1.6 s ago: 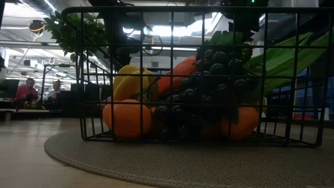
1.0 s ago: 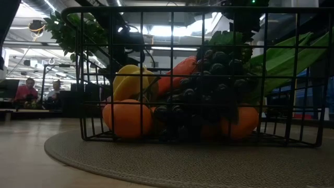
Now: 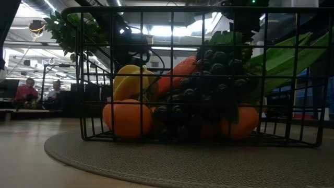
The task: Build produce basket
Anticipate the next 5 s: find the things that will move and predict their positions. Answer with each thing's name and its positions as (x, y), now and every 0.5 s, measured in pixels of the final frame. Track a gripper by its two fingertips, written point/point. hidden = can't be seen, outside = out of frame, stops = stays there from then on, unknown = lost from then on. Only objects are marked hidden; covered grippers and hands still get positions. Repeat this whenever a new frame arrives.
pink dragon fruit: (119, 103) hidden hidden (135, 59) (144, 30) (152, 8) (155, 12) (156, 13) (160, 36) (159, 56) (163, 56)
left gripper: (114, 102)/(133, 102) (121, 94)/(137, 94) (127, 86)/(141, 86) (133, 58)/(144, 60) outside outside outside outside outside outside outside

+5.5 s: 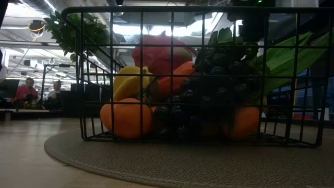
right gripper: (243, 55)/(256, 55) (264, 48)/(276, 47) outside outside outside outside outside outside outside outside outside

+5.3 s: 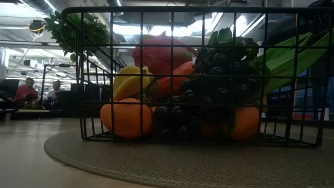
dark green pepper: hidden hidden hidden hidden hidden (159, 1) (136, 72) (130, 90) stops

